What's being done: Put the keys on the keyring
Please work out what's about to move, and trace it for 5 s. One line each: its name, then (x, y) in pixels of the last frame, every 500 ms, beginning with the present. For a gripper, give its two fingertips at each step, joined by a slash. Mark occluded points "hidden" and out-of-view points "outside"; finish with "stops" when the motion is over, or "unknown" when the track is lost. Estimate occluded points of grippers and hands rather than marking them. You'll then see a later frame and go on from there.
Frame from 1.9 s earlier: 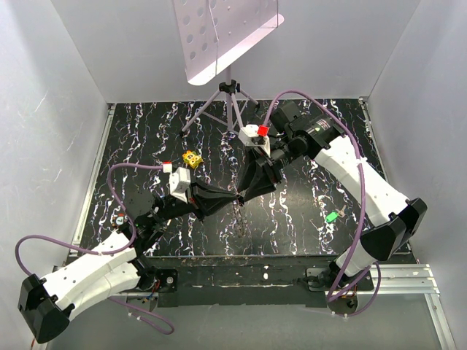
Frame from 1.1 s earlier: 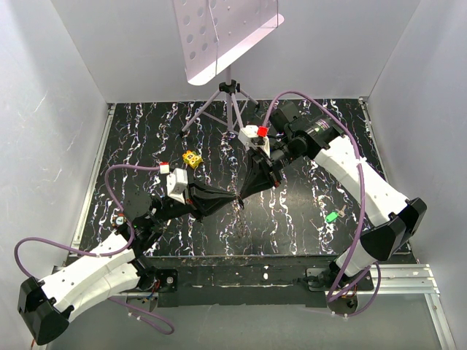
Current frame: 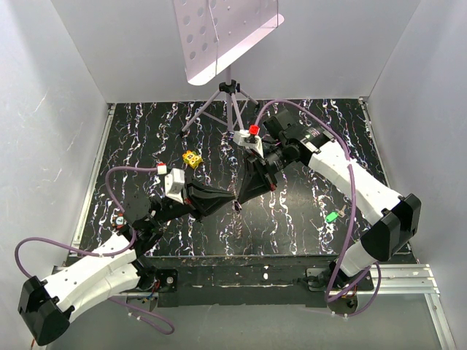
large metal keyring: (236, 211) (233, 210) (232, 209) (231, 209) (231, 209) (238, 213) (249, 206) (246, 200) (247, 202) (251, 203) (252, 203)
robot's left gripper: (234, 192)/(234, 194) (233, 191)/(234, 193) (232, 192)/(232, 194) (232, 191)/(232, 193) (231, 190)/(232, 192) (223, 182)/(231, 204) (223, 175)/(236, 201) (239, 172)/(248, 195) (244, 178)/(249, 191) (247, 183)/(249, 189) (247, 188)/(249, 191)
robot's right gripper: (237, 201)/(237, 201) (238, 203)/(236, 201) (242, 197)/(237, 191) (237, 198)/(234, 193) (233, 194)/(233, 194) (236, 197)/(236, 197) (249, 191)/(249, 191) stops

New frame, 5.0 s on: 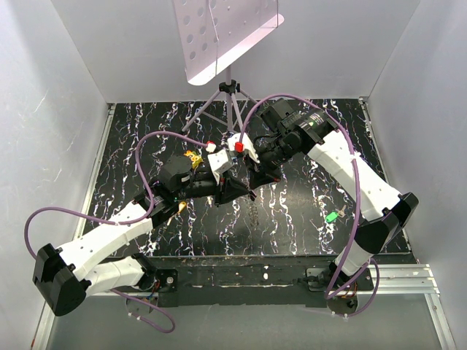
large metal keyring: (252, 203) (249, 204) (250, 204) (246, 207) (238, 210) (239, 204) (239, 199) stops
robot's left gripper: (247, 188)/(249, 191) (247, 185)/(249, 190) (247, 186)/(249, 190) (245, 190)/(246, 192) (237, 189)/(238, 191) (239, 182)/(240, 183) (239, 180)/(239, 181) (239, 179)/(239, 180) stops
robot's right gripper: (249, 188)/(249, 188) (249, 189)/(249, 189) (249, 189)/(249, 189) (249, 192)/(247, 185) (261, 190)/(256, 180) (258, 187)/(253, 180) (251, 189)/(247, 183) (247, 186)/(246, 185) (245, 183)/(245, 183) (244, 188)/(244, 188) (248, 188)/(244, 179)

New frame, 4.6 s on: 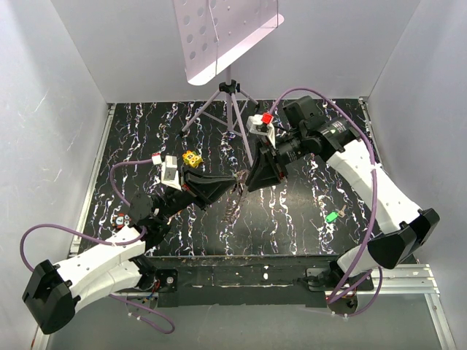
large metal keyring: (236, 198) (236, 198) (235, 198) (233, 198) (233, 199) (235, 201) (240, 200) (240, 198) (240, 193) (241, 196) (245, 207)
robot's left gripper: (235, 177)/(235, 178) (235, 178)/(236, 179) (236, 177)/(236, 179) (235, 177)/(235, 178) (236, 176)/(236, 177) (239, 182)/(240, 183) (240, 182)/(240, 183) (239, 181)/(239, 182) (237, 180)/(238, 181) (224, 171)/(233, 193) (235, 168)/(242, 191)

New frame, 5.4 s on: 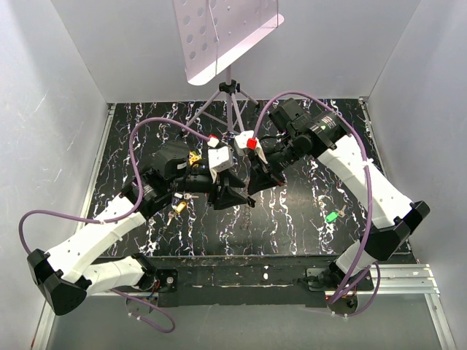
large metal keyring: (247, 205) (248, 208) (249, 209) (247, 211) (245, 208) (243, 201) (242, 194) (241, 190) (240, 191) (238, 190) (236, 190)
robot's left gripper: (245, 187)/(248, 200) (247, 190)/(248, 196) (248, 191)/(248, 195) (247, 193)/(247, 195) (245, 192)/(245, 194) (240, 182)/(240, 184) (234, 169)/(235, 171) stops
robot's right gripper: (247, 193)/(247, 193) (248, 193)/(248, 193) (248, 194)/(248, 194) (248, 195)/(248, 195) (249, 199)/(246, 193) (256, 183)/(253, 176) (251, 173)/(249, 169) (249, 170)/(246, 167) (242, 169)/(240, 167) (241, 169)/(241, 169) (239, 173)/(239, 173)

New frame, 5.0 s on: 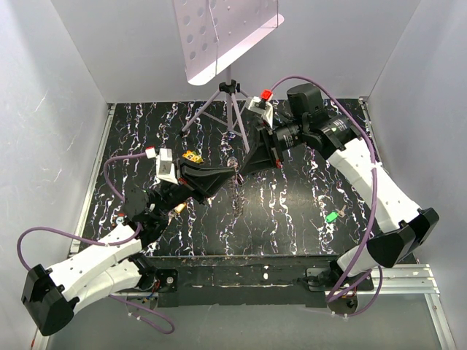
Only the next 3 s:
large metal keyring: (236, 190) (236, 194) (254, 190) (279, 169) (299, 135) (291, 142) (290, 142)
robot's left gripper: (233, 167)/(234, 169) (231, 172)/(232, 173) (254, 173)/(255, 174) (281, 153)/(283, 153) (292, 130)/(296, 129) (271, 150)/(294, 155) (192, 165)/(219, 175)
robot's right gripper: (239, 173)/(239, 173) (246, 168)/(245, 165) (282, 179)/(285, 169) (306, 180)/(313, 173) (312, 177)/(319, 170) (314, 179)/(322, 172) (330, 164)/(349, 158)

